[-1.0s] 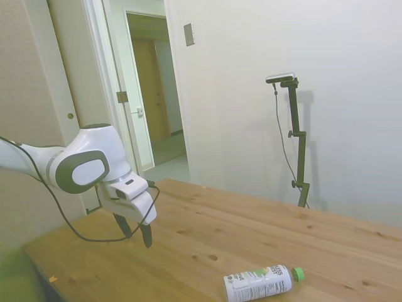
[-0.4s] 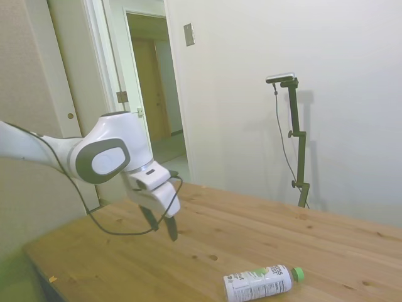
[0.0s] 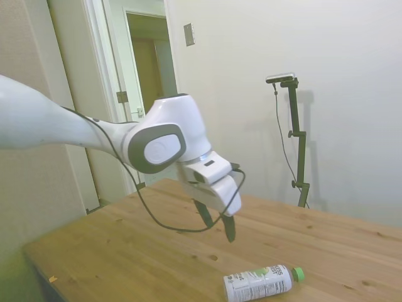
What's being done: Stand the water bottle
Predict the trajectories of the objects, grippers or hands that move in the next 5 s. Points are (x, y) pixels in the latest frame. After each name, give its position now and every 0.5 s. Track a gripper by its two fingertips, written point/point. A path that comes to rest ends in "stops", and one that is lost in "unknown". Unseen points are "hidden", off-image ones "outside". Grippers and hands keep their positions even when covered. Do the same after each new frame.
white bottle with green cap: (261, 283) (261, 283) (261, 283) (261, 283) (261, 283) (253, 278) (245, 273) (235, 263) (220, 231) (215, 215) (223, 207)
gripper: (232, 237)/(213, 225) (281, 251)/(259, 236) (301, 267)/(278, 250) (304, 282)/(281, 263) (303, 288)/(282, 268) (299, 286)/(283, 270) (283, 275)/(275, 266) (263, 241)/(258, 235) (244, 201)/(241, 197) (243, 194)/(242, 190) (242, 188)/(242, 185)

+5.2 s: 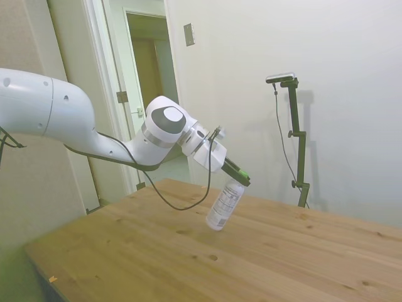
white bottle with green cap: (227, 203) (246, 189) (253, 185) (257, 190) (261, 197) (259, 198) (257, 200) stops
gripper: (248, 181)/(247, 179) (260, 166)/(261, 163) (263, 164)/(264, 161) (266, 172)/(267, 169) (266, 176)/(268, 173) (265, 179)/(267, 176) (264, 179)/(266, 175) (258, 166)/(261, 159) (234, 151)/(235, 146) (209, 171)/(205, 168) (176, 198)/(167, 192)

